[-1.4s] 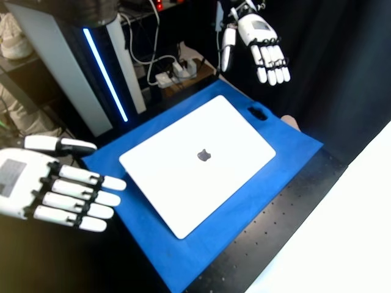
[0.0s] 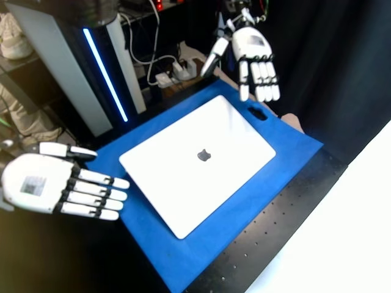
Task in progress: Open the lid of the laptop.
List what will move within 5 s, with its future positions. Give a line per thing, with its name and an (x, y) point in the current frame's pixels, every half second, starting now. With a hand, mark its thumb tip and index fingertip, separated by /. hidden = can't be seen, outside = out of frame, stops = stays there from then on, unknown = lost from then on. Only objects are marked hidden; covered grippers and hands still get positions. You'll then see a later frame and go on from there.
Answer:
silver laptop: (197, 164) (197, 164) (197, 164) (197, 164) (199, 163) (200, 163) (200, 163) (201, 163) (202, 163) (204, 163) (208, 163)
left robot hand: (96, 155)/(129, 185) (103, 151)/(131, 176) (107, 150)/(134, 173) (106, 145)/(134, 166) (112, 143)/(138, 161) (117, 143)/(145, 157) (118, 143)/(146, 157) (120, 142)/(147, 156) (121, 141)/(149, 155) (123, 140)/(150, 153) (124, 140)/(152, 152)
right robot hand: (203, 76)/(244, 100) (203, 77)/(245, 101) (203, 78)/(246, 102) (204, 79)/(247, 102) (204, 80)/(247, 102) (201, 84)/(243, 107) (190, 93)/(225, 120) (186, 106)/(206, 136) (182, 116)/(191, 148) (183, 116)/(206, 145) (190, 117)/(234, 150)

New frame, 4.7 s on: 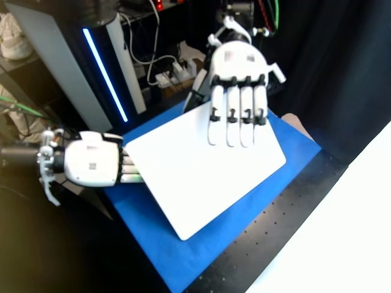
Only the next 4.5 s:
silver laptop: (205, 162) (210, 163) (215, 166) (218, 168) (221, 170) (221, 171) (224, 168) stops
left robot hand: (123, 140)/(151, 153) (125, 140)/(153, 152) (127, 139)/(155, 151) (130, 138)/(164, 149) (133, 137)/(171, 148) (137, 137)/(175, 146) (139, 136)/(177, 145) (140, 132)/(177, 143) (144, 129)/(188, 147) (98, 117)/(126, 148)
right robot hand: (184, 116)/(213, 144) (195, 118)/(249, 153) (211, 125)/(276, 167) (229, 139)/(307, 194) (249, 154)/(340, 217) (278, 172)/(386, 225) (285, 162)/(390, 204) (236, 137)/(312, 156) (214, 101)/(285, 99) (214, 65)/(286, 36)

